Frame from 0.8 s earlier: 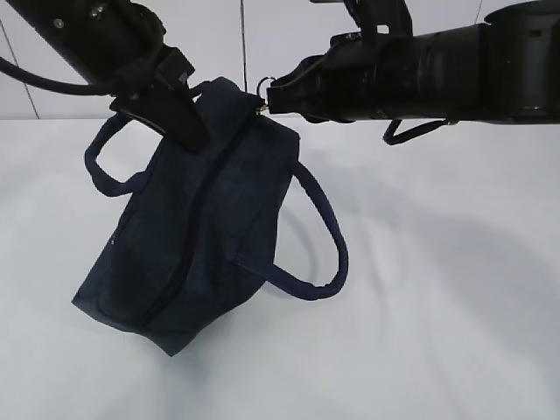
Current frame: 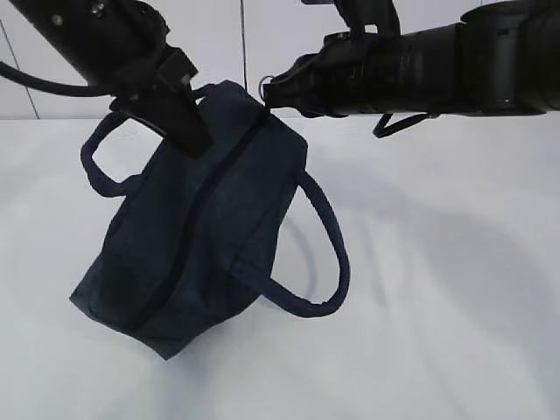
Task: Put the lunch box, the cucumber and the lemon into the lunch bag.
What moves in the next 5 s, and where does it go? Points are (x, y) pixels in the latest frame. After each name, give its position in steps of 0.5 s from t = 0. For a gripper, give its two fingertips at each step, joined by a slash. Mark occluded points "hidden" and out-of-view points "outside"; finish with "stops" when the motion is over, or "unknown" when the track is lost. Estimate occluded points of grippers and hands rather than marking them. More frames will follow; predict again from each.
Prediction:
dark blue lunch bag: (205, 220) (225, 218) (231, 227) (237, 236) (251, 227) (270, 209) (277, 199) (269, 203) stops
robot's left gripper: (223, 151)/(223, 151) (236, 153)/(236, 153) (236, 156)/(236, 156) (241, 163)/(241, 163) (294, 134)/(294, 134) (302, 120)/(302, 120) (257, 130)/(257, 130) (220, 144)/(240, 130) (179, 77)/(204, 68) outside outside
robot's right gripper: (276, 90)/(276, 90) (300, 80)/(300, 80) (311, 94)/(311, 94) (317, 60)/(317, 60) outside outside outside outside outside outside outside

